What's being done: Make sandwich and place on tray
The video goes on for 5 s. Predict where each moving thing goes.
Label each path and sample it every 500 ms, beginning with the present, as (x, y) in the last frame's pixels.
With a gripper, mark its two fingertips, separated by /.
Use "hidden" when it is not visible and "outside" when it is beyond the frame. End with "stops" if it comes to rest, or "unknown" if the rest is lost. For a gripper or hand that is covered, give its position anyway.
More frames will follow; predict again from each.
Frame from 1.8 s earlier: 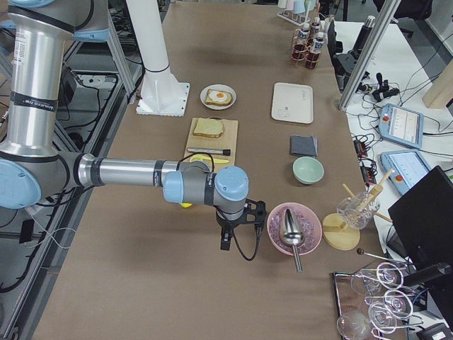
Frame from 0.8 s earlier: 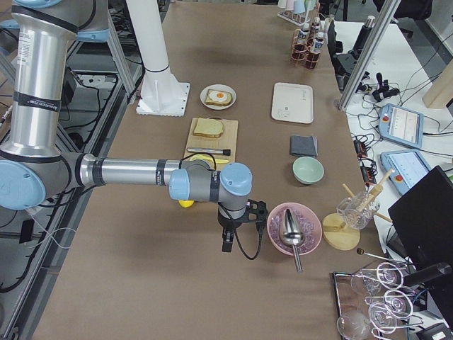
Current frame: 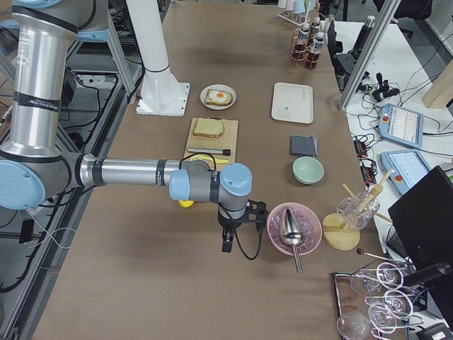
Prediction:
robot's left gripper: outside/(241, 3) outside/(241, 3) outside/(243, 3) outside/(254, 0) outside (275, 2)/(271, 6) (270, 23)/(265, 27) (262, 44)/(257, 48) (255, 53)/(251, 57) stops
robot's right gripper: (229, 225)/(226, 249) (230, 224)/(228, 248) (235, 223)/(235, 247) (237, 221)/(238, 245) (237, 216)/(239, 240) (240, 210)/(242, 234) (248, 183)/(250, 204) (254, 150)/(254, 169) (240, 130)/(237, 147) (225, 128)/(221, 145) (217, 128)/(213, 144)

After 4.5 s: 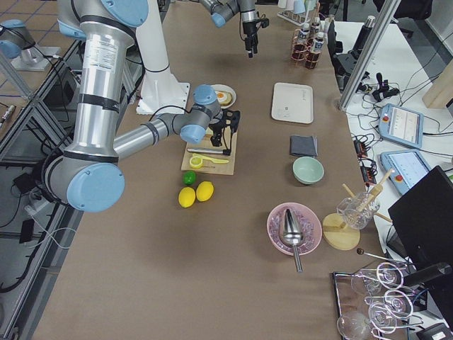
plain bread slice: (209, 127) (209, 127) (209, 127) (209, 127) (209, 127) (210, 127) (217, 124) (223, 111) (223, 98) (217, 89) (217, 91)
robot's right gripper: (225, 128)/(221, 145) (217, 128)/(213, 144) (214, 128)/(211, 139) (213, 131)/(210, 140) (212, 131)/(210, 140) (212, 133)/(211, 139) (217, 131)/(216, 133) (227, 119)/(226, 121) (225, 97)/(224, 98) (218, 92)/(217, 93) (219, 93)/(218, 94)

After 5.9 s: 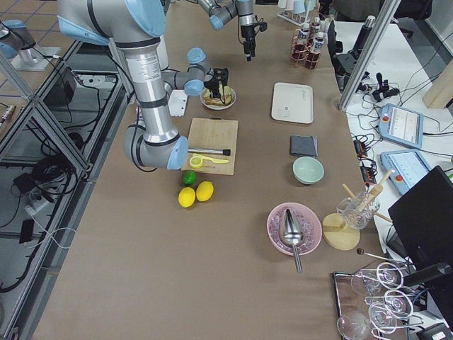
robot's left gripper: (253, 58)/(249, 62) (252, 59)/(249, 63) (252, 58)/(248, 62) (248, 62)/(245, 66) (241, 69)/(237, 74) (239, 70)/(235, 75) (233, 75)/(229, 79) (228, 81)/(225, 86) (226, 85)/(225, 88) (224, 87)/(222, 89) (222, 88)/(221, 89)
robot's right gripper: (219, 97)/(219, 98) (220, 96)/(220, 99) (223, 90)/(221, 102) (235, 96)/(232, 110) (245, 125)/(245, 141) (252, 171)/(257, 191) (245, 212)/(251, 237) (243, 222)/(249, 247) stops

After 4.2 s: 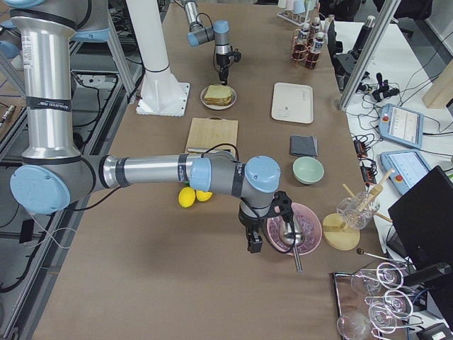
plain bread slice: (218, 93) (218, 93) (218, 93) (219, 93) (221, 91) (227, 88) (252, 84) (276, 81) (285, 85) (294, 89) (294, 92)
round white plate: (218, 97) (218, 97) (218, 97) (219, 96) (221, 94) (228, 92) (253, 88) (276, 84) (285, 88) (294, 93) (293, 96)
bread slice with fried egg: (219, 98) (219, 98) (219, 98) (219, 97) (221, 95) (228, 93) (253, 89) (276, 85) (285, 89) (294, 93) (294, 96)
robot's left gripper: (225, 86)/(223, 88) (223, 87)/(221, 89) (222, 88)/(221, 89) (221, 89)/(220, 90) (221, 88)/(221, 89) (230, 82)/(230, 82) (253, 76)/(253, 77) (277, 75)/(277, 75) (290, 77)/(290, 77) (293, 82)/(293, 82) (294, 86)/(294, 86)
robot's right gripper: (244, 223)/(251, 249) (244, 223)/(251, 249) (243, 224)/(250, 250) (243, 224)/(249, 250) (242, 226)/(248, 252) (242, 228)/(248, 254) (242, 229)/(247, 255) stops

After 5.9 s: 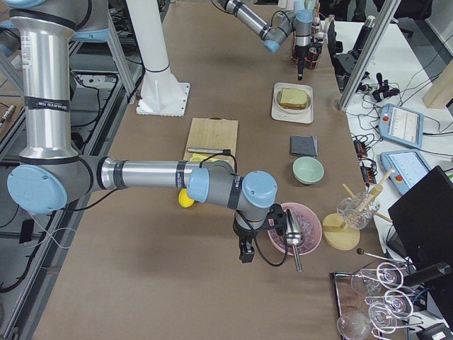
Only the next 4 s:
robot's left gripper: (299, 76)/(298, 82) (287, 57)/(286, 61) (268, 31)/(266, 34) (264, 7)/(260, 13) outside/(256, 3) outside outside stops
robot's right gripper: (238, 231)/(243, 257) (238, 231)/(243, 258) (237, 234)/(241, 261) (235, 238)/(238, 266) (235, 239)/(237, 268) (232, 241)/(234, 269) (229, 242)/(230, 271) stops

